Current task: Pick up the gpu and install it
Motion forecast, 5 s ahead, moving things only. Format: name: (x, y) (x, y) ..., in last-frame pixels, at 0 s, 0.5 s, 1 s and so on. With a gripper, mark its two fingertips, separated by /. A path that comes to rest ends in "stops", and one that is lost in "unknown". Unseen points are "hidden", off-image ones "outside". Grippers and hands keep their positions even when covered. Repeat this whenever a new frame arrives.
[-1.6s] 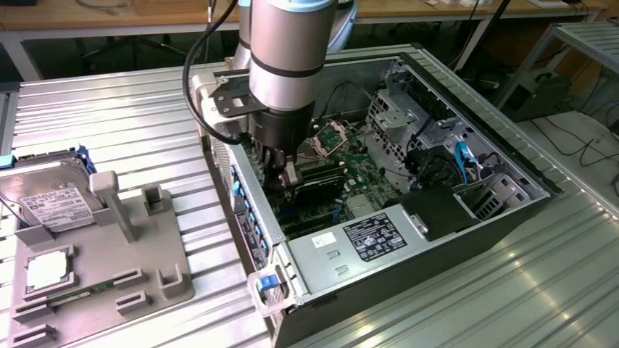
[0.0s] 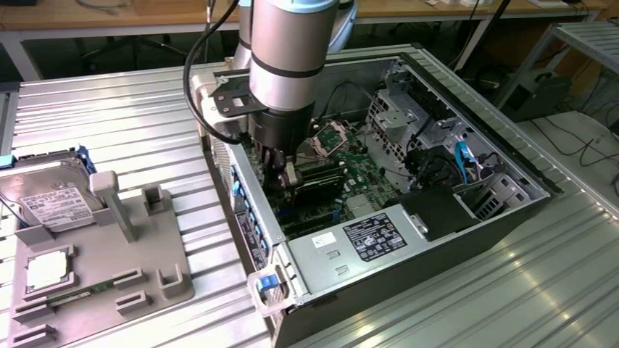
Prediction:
gripper: (270, 189)/(270, 190) (270, 185)/(270, 185) (269, 185)/(269, 186) (269, 189)/(269, 189) (268, 193)/(268, 193) (268, 193)/(268, 193) (268, 190)/(268, 190) (268, 187)/(268, 187) (268, 181)/(268, 181) (268, 174)/(269, 174) (268, 175)/(268, 175)

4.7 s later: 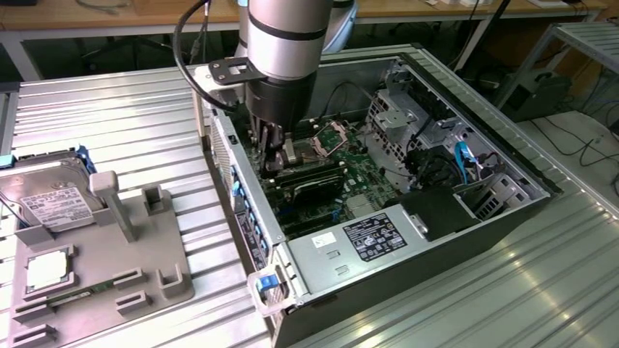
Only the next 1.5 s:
gripper: (268, 174)/(269, 174) (266, 176)/(266, 176) (259, 179)/(259, 180) (258, 180)/(258, 181)

